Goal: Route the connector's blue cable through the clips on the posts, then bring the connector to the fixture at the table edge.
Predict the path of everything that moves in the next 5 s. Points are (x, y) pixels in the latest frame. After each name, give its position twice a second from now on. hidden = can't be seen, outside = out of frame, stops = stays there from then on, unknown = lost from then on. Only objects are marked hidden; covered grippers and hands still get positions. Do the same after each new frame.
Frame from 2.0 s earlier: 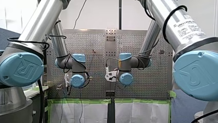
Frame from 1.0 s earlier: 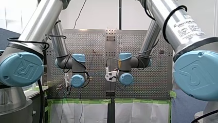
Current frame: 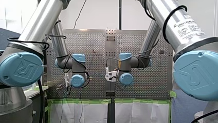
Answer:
robot's left gripper: (86, 75) (86, 75) (86, 75) (86, 75) (86, 75) (86, 75) (85, 77) (84, 80) (84, 80) (84, 80) (83, 75)

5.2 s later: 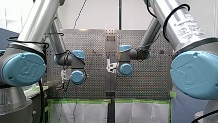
blue cable with connector: (87, 75) (86, 68) (85, 63) (84, 61) (84, 61) (84, 61) (85, 60) stops
robot's left gripper: (81, 73) (83, 62) (83, 51) (80, 52) (82, 52) (83, 52) (83, 51) (84, 52) stops
robot's right gripper: (118, 66) (116, 56) (115, 55) (115, 51) (117, 51) (119, 51) (120, 51) (120, 50) (122, 49) (124, 49) (125, 49)

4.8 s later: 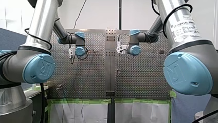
blue cable with connector: (86, 60) (86, 60) (86, 60) (87, 60) (88, 60) (89, 60) (90, 61) stops
robot's left gripper: (85, 51) (84, 53) (86, 54) (88, 54) (88, 53) (89, 52) (90, 52) (91, 52) (91, 52) (92, 52) (95, 49)

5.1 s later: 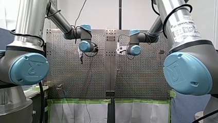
robot's left gripper: (96, 49) (100, 50) (99, 50) (99, 52) (98, 50) (98, 51) (99, 50) (99, 51) (101, 53) (104, 57) (106, 62)
robot's right gripper: (124, 50) (124, 50) (124, 50) (124, 50) (124, 50) (124, 51) (124, 51) (124, 51) (124, 52) (126, 56) (126, 58)

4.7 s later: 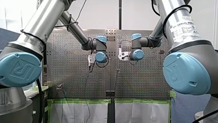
blue cable with connector: (92, 63) (93, 65) (93, 66) (93, 66) (94, 67) (94, 67) (94, 67) (94, 67) (95, 67) stops
robot's left gripper: (104, 59) (107, 64) (109, 67) (110, 67) (111, 71) (111, 74) (111, 74) (111, 73) stops
robot's right gripper: (126, 57) (127, 59) (129, 63) (131, 66) (132, 72) (132, 71) (132, 72) (134, 71) (136, 71) (138, 70) (139, 70)

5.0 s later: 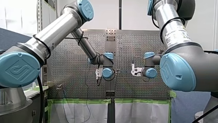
robot's left gripper: (111, 72) (111, 71) (112, 72) (111, 70) (111, 71) (111, 71) (114, 71) (116, 70) stops

